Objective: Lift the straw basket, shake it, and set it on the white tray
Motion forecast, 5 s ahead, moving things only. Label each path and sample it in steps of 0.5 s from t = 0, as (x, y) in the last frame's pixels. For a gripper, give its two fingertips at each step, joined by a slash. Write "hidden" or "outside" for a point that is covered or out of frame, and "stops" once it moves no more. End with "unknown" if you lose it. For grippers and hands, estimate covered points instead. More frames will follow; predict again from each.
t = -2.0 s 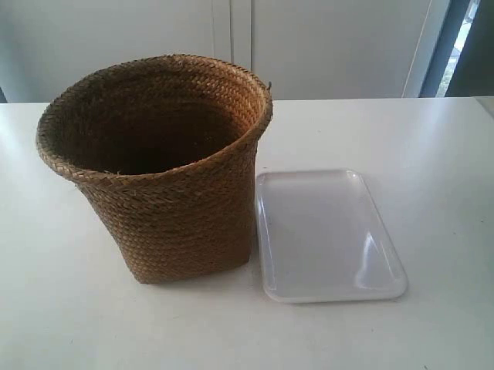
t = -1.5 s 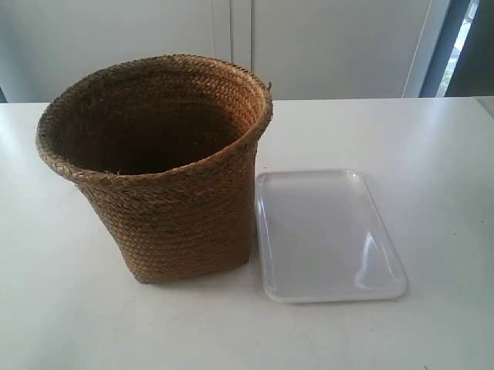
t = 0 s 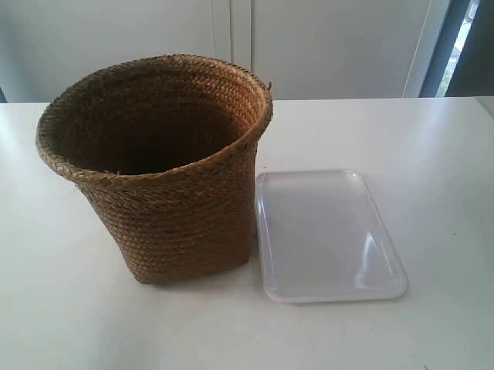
woven straw basket: (160, 163) (160, 163) (160, 163) (160, 163) (160, 163) (160, 163) (171, 134) (192, 79) (177, 80) (166, 90) (164, 95)
red cylinders: hidden hidden hidden hidden hidden hidden hidden (225, 116) (212, 130) (202, 135) (197, 133)
robot's left gripper: outside (1, 70)/(4, 68) (19, 68)/(22, 67) (20, 78)/(25, 77) (12, 84)/(66, 64) (55, 121)/(103, 99) (106, 127)/(116, 120) (128, 14)/(141, 11) (84, 48)/(98, 47) (49, 30)/(64, 28) (39, 12)/(55, 13)
robot's right gripper: outside (434, 87)/(434, 87) (332, 48)/(332, 48) (260, 76)/(271, 79) (222, 76)/(269, 90) (221, 110)/(264, 121) (241, 112)/(248, 113) (282, 16)/(290, 16) (281, 84)/(289, 83) (288, 58)/(296, 58) (292, 24)/(301, 23)

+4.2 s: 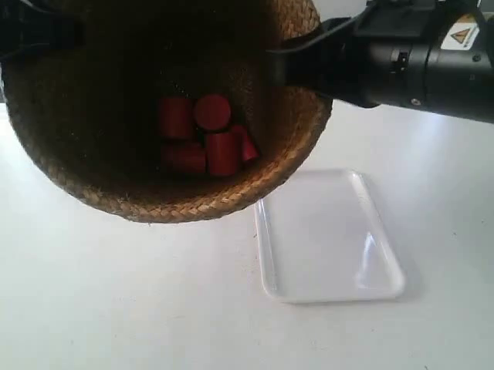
woven straw basket: (168, 86) (165, 92) (166, 108) (174, 89) (187, 133) (193, 135) (198, 121) (191, 120) (180, 125) (176, 93) (174, 140)
red cylinders: (205, 136) (200, 134) (199, 154) (221, 123) (222, 172) (223, 174) (226, 157) (232, 150) (217, 174) (215, 135) (209, 187)
robot's left gripper: (64, 21)/(79, 19) (51, 8)/(66, 6) (65, 64)/(80, 65) (59, 22)/(75, 24) (74, 9)/(90, 11) (82, 25)/(99, 29) (109, 63)/(124, 67) (83, 77)/(97, 81) (92, 78)/(107, 82) (58, 35)/(73, 36) (77, 51)/(92, 53)
robot's right gripper: (281, 53)/(290, 53) (288, 41)/(297, 40) (280, 82)/(289, 80) (306, 47)/(315, 45) (309, 44)/(318, 41) (332, 47)/(341, 45) (308, 55)/(316, 53) (297, 70)/(306, 68) (292, 92)/(300, 90) (304, 34)/(313, 30) (293, 63)/(302, 59)

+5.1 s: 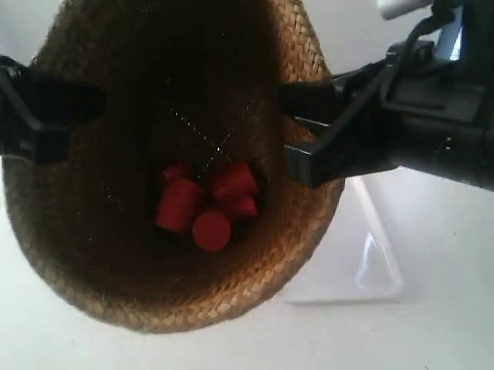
woven straw basket: (173, 154) (168, 142) (174, 134) (174, 127) (165, 136) (164, 103) (166, 130) (178, 130) (190, 131) (197, 131) (201, 131)
red cylinders: (207, 203) (221, 174) (209, 166) (220, 159) (211, 164) (199, 154) (188, 165) (201, 174) (215, 182) (217, 199) (211, 220)
robot's left gripper: (89, 82)/(104, 86) (64, 40)/(79, 43) (65, 13)/(81, 16) (102, 58)/(118, 63) (72, 29)/(88, 34) (88, 50)/(104, 54) (97, 65)/(113, 71) (101, 96)/(116, 102) (90, 51)/(105, 50) (107, 45)/(124, 43) (95, 46)/(112, 46)
robot's right gripper: (279, 94)/(287, 90) (285, 42)/(294, 38) (287, 39)/(297, 34) (264, 77)/(273, 73) (270, 45)/(280, 41) (273, 49)/(282, 46) (234, 64)/(243, 60) (249, 98)/(258, 94) (279, 61)/(288, 59) (313, 73)/(321, 73) (288, 79)/(294, 78)

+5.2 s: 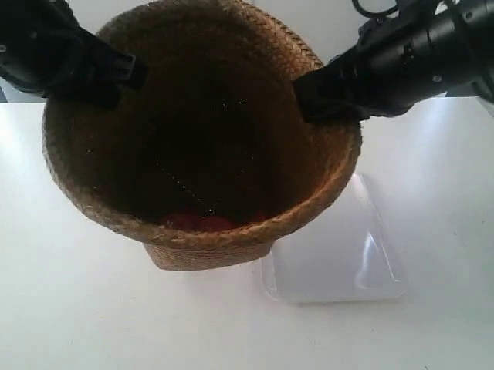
woven straw basket: (202, 131) (278, 104) (306, 117) (335, 129) (343, 146) (341, 155) (337, 155) stops
robot's left gripper: (106, 91)/(123, 91) (158, 64)/(174, 60) (202, 76)/(218, 73) (238, 96)/(253, 94) (252, 116)/(266, 114) (251, 119)/(265, 116) (225, 123)/(280, 119) (225, 99)/(265, 102) (219, 52)/(222, 53) outside outside
robot's right gripper: (300, 113)/(306, 111) (391, 69)/(398, 67) (409, 92)/(416, 91) (435, 101)/(442, 99) (436, 120)/(443, 119) (425, 129)/(432, 128) (400, 129)/(450, 124) (405, 99)/(459, 93) (458, 51)/(460, 51) (463, 48)/(463, 48) (462, 49)/(462, 49)

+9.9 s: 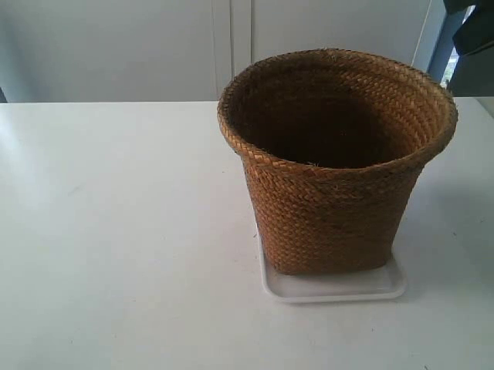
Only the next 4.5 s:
robot's right gripper: (461, 46)/(462, 46) (487, 46)/(487, 46) outside outside outside stops

